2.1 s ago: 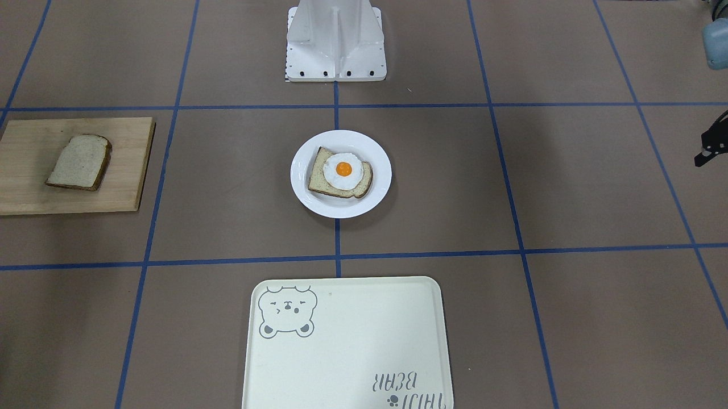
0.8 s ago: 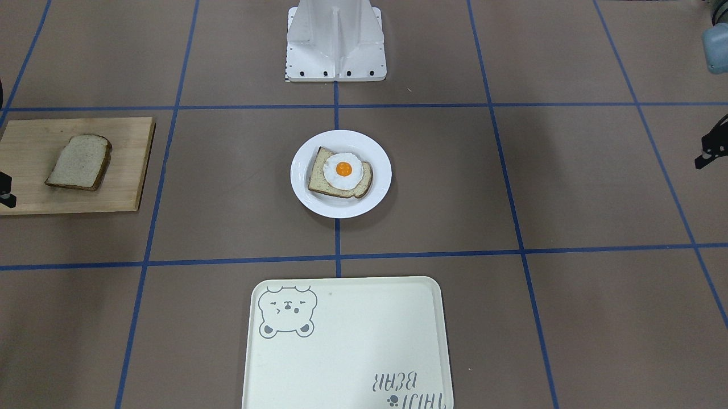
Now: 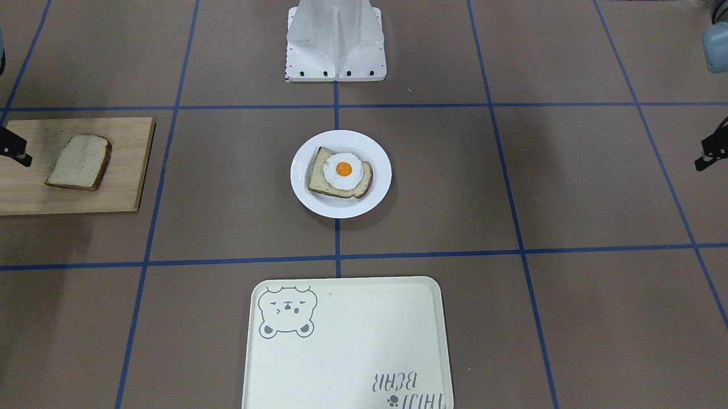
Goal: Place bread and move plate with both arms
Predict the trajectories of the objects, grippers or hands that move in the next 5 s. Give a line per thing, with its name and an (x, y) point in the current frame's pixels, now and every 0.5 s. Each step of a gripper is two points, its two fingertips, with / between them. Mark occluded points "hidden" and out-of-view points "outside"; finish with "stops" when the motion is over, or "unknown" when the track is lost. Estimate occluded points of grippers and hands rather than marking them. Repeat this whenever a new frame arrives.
plain bread slice: (80, 162) (80, 162) (79, 162) (78, 162) (78, 161) (83, 161) (93, 160) stops
robot's right gripper: (28, 163)/outside (66, 166)/(25, 170) (71, 165)/(32, 168) (70, 166)/(34, 167) (72, 167)/(45, 168) (73, 164)/(65, 165) (76, 158)/(76, 158) (71, 166)/(64, 167) (71, 172)/(44, 172) (77, 171)/(52, 171) (83, 169)/(60, 170)

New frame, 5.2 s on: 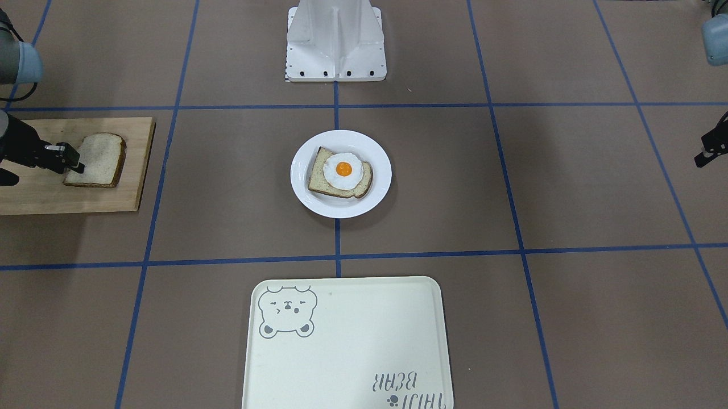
plain bread slice: (96, 160) (97, 160) (99, 160) (109, 161) (143, 166) (177, 171) (221, 172) (297, 161) (332, 158) (340, 161) (342, 165)
robot's right gripper: (82, 169)/(62, 170) (80, 170)/(63, 171) (76, 171)/(72, 171) (82, 167)/(79, 168) (92, 167)/(90, 167) (125, 172)/(124, 172) (200, 179)/(199, 179) (287, 164)/(286, 164) (320, 159)/(319, 159) (321, 163)/(320, 163) (321, 169)/(319, 169)

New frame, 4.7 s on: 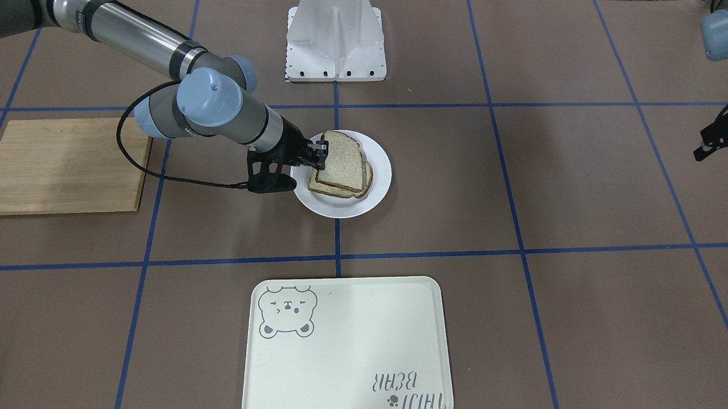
robot's left gripper: outside/(698, 158) outside/(698, 158) outside/(697, 158) (714, 170)/(673, 165) (589, 173)/(555, 170) (456, 162)/(423, 161) (418, 168)/(391, 167) (410, 179)/(386, 175) (400, 176)/(379, 169) (392, 170)/(375, 164) (386, 167)/(373, 163)
robot's right gripper: (321, 165)/(320, 165) (321, 170)/(319, 170) (324, 170)/(316, 171) (313, 169)/(283, 171) (251, 189)/(217, 190) (162, 208)/(125, 212) (105, 205)/(65, 213) (83, 207)/(43, 215) stops

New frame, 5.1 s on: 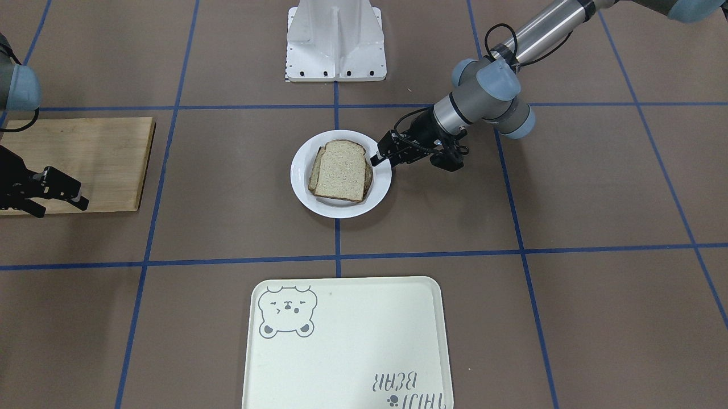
plain bread slice: (341, 170) (341, 170) (338, 170) (334, 170) (329, 168) (330, 192) (334, 234) (338, 276) (346, 309) (354, 340) (356, 344)
round white plate: (341, 174) (341, 174) (338, 174) (334, 173) (331, 171) (332, 195) (335, 236) (337, 277) (345, 308) (352, 338) (353, 341)
bread slice with fried egg: (340, 174) (340, 174) (337, 174) (333, 173) (330, 171) (331, 196) (333, 237) (335, 278) (342, 310) (349, 340) (350, 343)
robot's left gripper: (385, 167)/(372, 162) (381, 165)/(372, 162) (378, 164)/(374, 163) (374, 161)/(372, 160) (370, 155)/(369, 154) (368, 155)/(367, 155) (369, 174)/(368, 174) (366, 233)/(365, 233) (377, 278)/(377, 279) (372, 290)/(371, 291) (371, 293)/(371, 294)
robot's right gripper: (85, 206)/(45, 214) (86, 206)/(46, 214) (87, 207)/(47, 214) (87, 207)/(47, 214) (86, 207)/(45, 214) (81, 207)/(41, 214) (76, 207)/(36, 213) (69, 204)/(29, 210) stops

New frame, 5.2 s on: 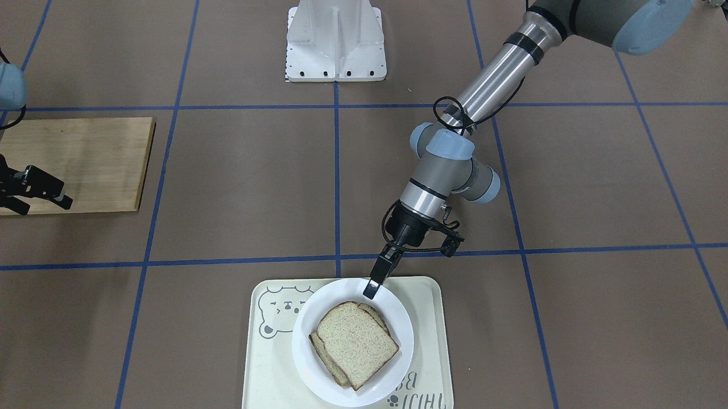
robot's left gripper: (372, 291)/(369, 295) (377, 279)/(369, 286) (415, 246)/(406, 248) (503, 261)/(481, 260) (636, 266)/(595, 262) outside/(699, 233) outside/(687, 190) outside/(691, 176) outside/(693, 172) outside/(696, 173) outside/(706, 175)
robot's right gripper: (69, 205)/(29, 211) (66, 206)/(26, 212) (53, 210)/(12, 215) (32, 220)/outside (7, 232)/outside (6, 231)/outside outside outside outside stops

